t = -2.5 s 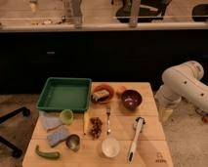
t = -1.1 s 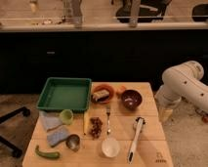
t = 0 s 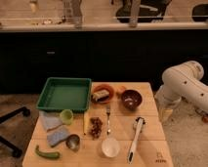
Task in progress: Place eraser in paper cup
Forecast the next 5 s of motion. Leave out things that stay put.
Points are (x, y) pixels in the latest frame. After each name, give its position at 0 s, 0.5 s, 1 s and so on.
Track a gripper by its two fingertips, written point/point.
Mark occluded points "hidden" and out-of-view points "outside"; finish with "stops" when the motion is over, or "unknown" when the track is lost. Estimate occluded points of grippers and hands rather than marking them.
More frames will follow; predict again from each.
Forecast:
robot's right gripper: (161, 121)/(154, 98) (161, 121)/(154, 98) (161, 121)/(154, 98) (161, 121)/(154, 98) (161, 121)/(154, 98) (161, 121)/(154, 98) (161, 122)/(153, 98) (154, 121)/(143, 96) (143, 117)/(129, 94) (133, 112)/(119, 92) (125, 107)/(109, 89)

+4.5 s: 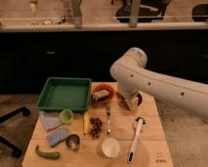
robot's right gripper: (133, 112)/(119, 92) (125, 107)/(109, 89) (116, 103)/(101, 88) (110, 99)/(94, 86) (110, 99)/(94, 86) (110, 100)/(95, 87) (108, 98)/(93, 87) (106, 95)/(90, 85) (105, 96)/(90, 87) (106, 98)/(91, 89) (107, 100)/(93, 91)

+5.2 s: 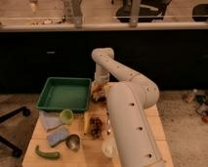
whiteboard eraser: (101, 96) (101, 96) (101, 96) (101, 96) (101, 96) (102, 96) (103, 96) (103, 95) (104, 94) (105, 92) (106, 91)
robot's right gripper: (107, 100)/(93, 92) (107, 100)/(93, 92) (107, 100)/(93, 92) (107, 101)/(93, 92) (108, 101)/(94, 92) (105, 101)/(97, 96) (102, 98)/(101, 97) (102, 96)/(101, 95) (103, 94)/(102, 93) (103, 93)/(102, 92) (104, 92)/(103, 91)

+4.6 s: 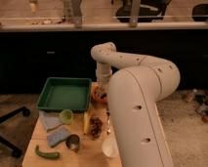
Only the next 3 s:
whiteboard eraser: (105, 92) (106, 91) (106, 94) (106, 97) (108, 103) (109, 107) (110, 110)
robot's right gripper: (103, 93)/(102, 92) (104, 91)/(103, 91) (104, 93)/(103, 93) (103, 96)/(102, 96) (104, 103)/(103, 102) (105, 107)/(104, 106) (105, 112)/(104, 111)

